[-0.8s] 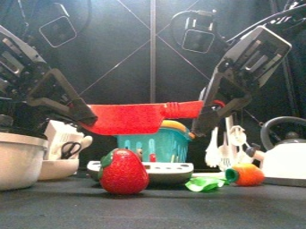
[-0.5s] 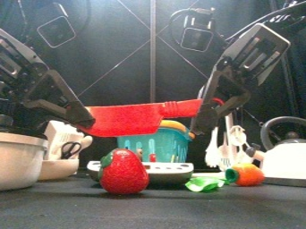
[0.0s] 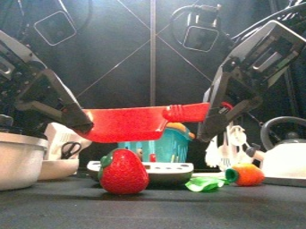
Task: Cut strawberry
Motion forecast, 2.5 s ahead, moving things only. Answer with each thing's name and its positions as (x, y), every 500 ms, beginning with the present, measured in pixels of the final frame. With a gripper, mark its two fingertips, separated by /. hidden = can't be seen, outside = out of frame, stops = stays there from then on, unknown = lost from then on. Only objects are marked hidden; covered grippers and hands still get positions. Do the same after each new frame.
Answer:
red plastic knife: (142, 122) (144, 132) (145, 142) (145, 148) (145, 152) (145, 154)
left gripper: (90, 129)/(92, 126) (89, 140)/(91, 137) (89, 150)/(91, 147) (89, 155)/(91, 152) (89, 158)/(91, 155) (88, 161)/(91, 159)
right gripper: (203, 141)/(198, 138) (208, 152)/(202, 148) (212, 162)/(206, 159) (215, 170)/(208, 166) (216, 176)/(209, 172) (216, 179)/(210, 175)

